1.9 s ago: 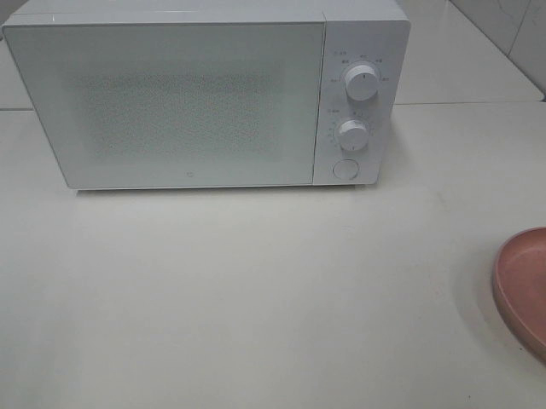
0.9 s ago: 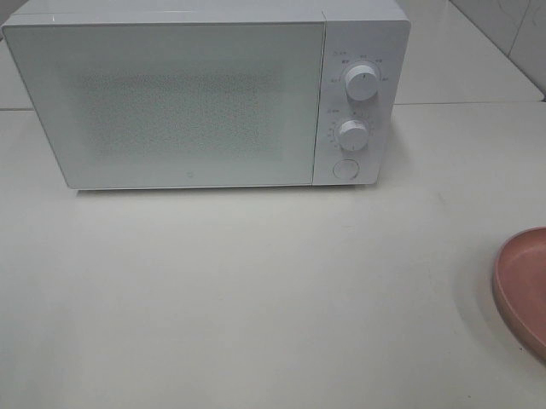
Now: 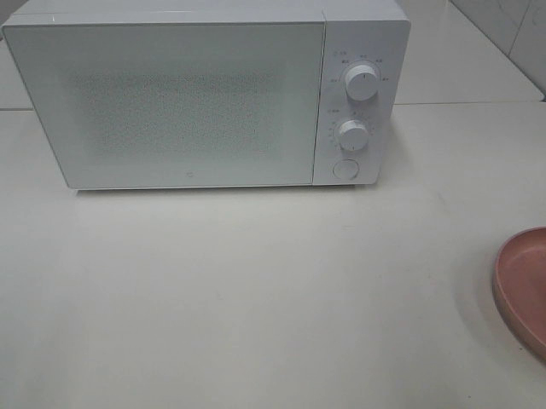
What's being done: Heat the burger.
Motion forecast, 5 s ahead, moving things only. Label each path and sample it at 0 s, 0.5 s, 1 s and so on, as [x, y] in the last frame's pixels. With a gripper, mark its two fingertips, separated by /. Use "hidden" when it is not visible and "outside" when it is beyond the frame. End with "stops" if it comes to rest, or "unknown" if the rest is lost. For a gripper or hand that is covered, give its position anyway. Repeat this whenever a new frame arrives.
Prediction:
black robot gripper: outside outside [512, 118]/[544, 116] [468, 135]/[498, 135] [419, 154]/[445, 157] [389, 170]/[412, 176] [389, 170]/[412, 176] [402, 169]/[413, 184] [403, 191]/[408, 205] [392, 197]/[395, 210] [370, 191]/[372, 201]

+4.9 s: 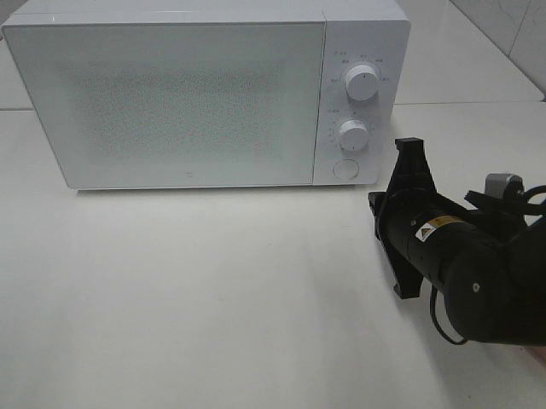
white microwave door: [177, 107] [177, 107] [177, 107] [177, 107] [177, 107] [177, 108] [177, 109] [168, 118] [122, 161] [68, 197] [48, 206]
black robot gripper: [372, 194]/[375, 204] [361, 180]/[363, 188] [354, 173]/[355, 181] [348, 167]/[349, 174] [348, 165]/[349, 172] [346, 165]/[347, 172] [344, 165]/[345, 172] [343, 165]/[344, 171] [343, 166]/[344, 172] [343, 164]/[344, 170] [347, 172]/[349, 180]

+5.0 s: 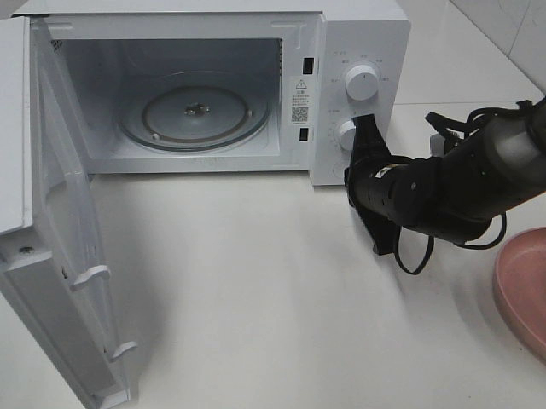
black robot gripper: [347, 172]/[349, 180] [341, 199]/[338, 209] [365, 236]/[384, 238] [411, 259]/[444, 257] [468, 268]/[506, 262] [488, 272]/[535, 261] [486, 286]/[544, 277] [474, 302]/[542, 294] [463, 312]/[535, 306] [474, 317]/[525, 312] [493, 317]/[516, 311]

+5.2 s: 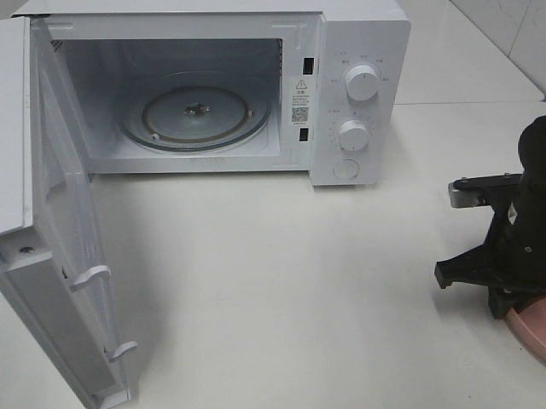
pink plate: [544, 298] [544, 297] hidden hidden hidden hidden [544, 277] [543, 271] [538, 263] [516, 252] [473, 242]
burger: hidden hidden hidden hidden hidden hidden hidden hidden hidden [536, 221] [490, 205]
black robot gripper: [498, 317]/[514, 310] [509, 327]/[526, 318] [526, 317]/[539, 308] [539, 309]/[544, 300] [544, 303]/[544, 294] [544, 317]/[544, 304] [544, 335]/[544, 318] [544, 326]/[544, 304] [543, 308]/[544, 282] [527, 294]/[535, 265] [487, 287]/[495, 257]

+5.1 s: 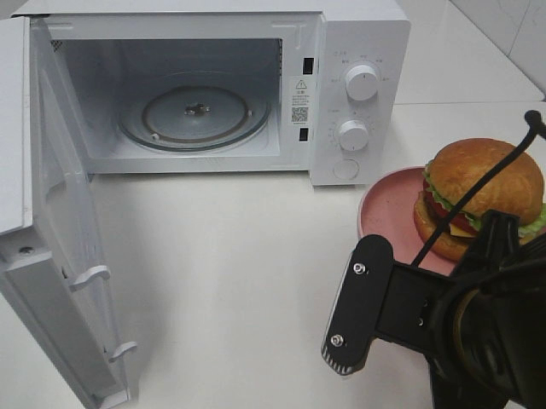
pink plate: [464, 240] [429, 231] [379, 228] [351, 226] [328, 225] [305, 220] [287, 217] [274, 214] [257, 199] [226, 192] [208, 178]
burger: [480, 202] [436, 191] [376, 182] [340, 179] [312, 179] [284, 174] [267, 171] [257, 169] [244, 153] [216, 148] [202, 134]
black robot gripper: [479, 285]/[486, 256] [451, 278]/[456, 249] [413, 274]/[416, 246] [391, 269]/[395, 243] [373, 264]/[379, 240] [355, 255]/[362, 233] [342, 246]/[351, 225] [334, 241]/[343, 222] [317, 225]/[326, 207] [285, 216]/[294, 199] [258, 197]/[265, 180]

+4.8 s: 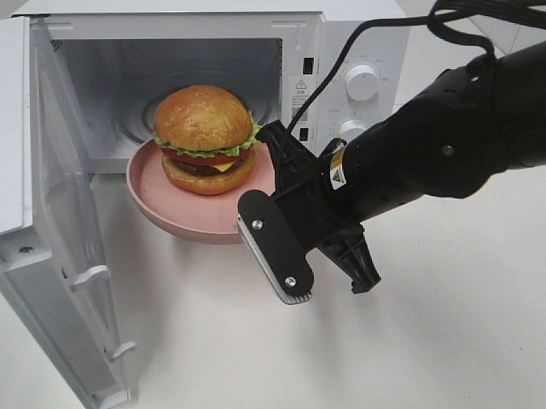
pink plate: [213, 183] [200, 170] [190, 152] [176, 134] [168, 134] [169, 136] [180, 123] [181, 112] [178, 109] [179, 106] [184, 110]
burger: [206, 140] [196, 126] [189, 110] [178, 94] [169, 95] [169, 100] [182, 86] [185, 77] [182, 76] [183, 74] [186, 79]
black robot gripper: [266, 204]/[274, 188] [245, 185]/[253, 169] [230, 166]/[237, 151] [214, 148]/[221, 133] [200, 146]/[206, 131] [194, 147]/[199, 133] [197, 137]/[201, 123] [197, 128]/[200, 115] stops

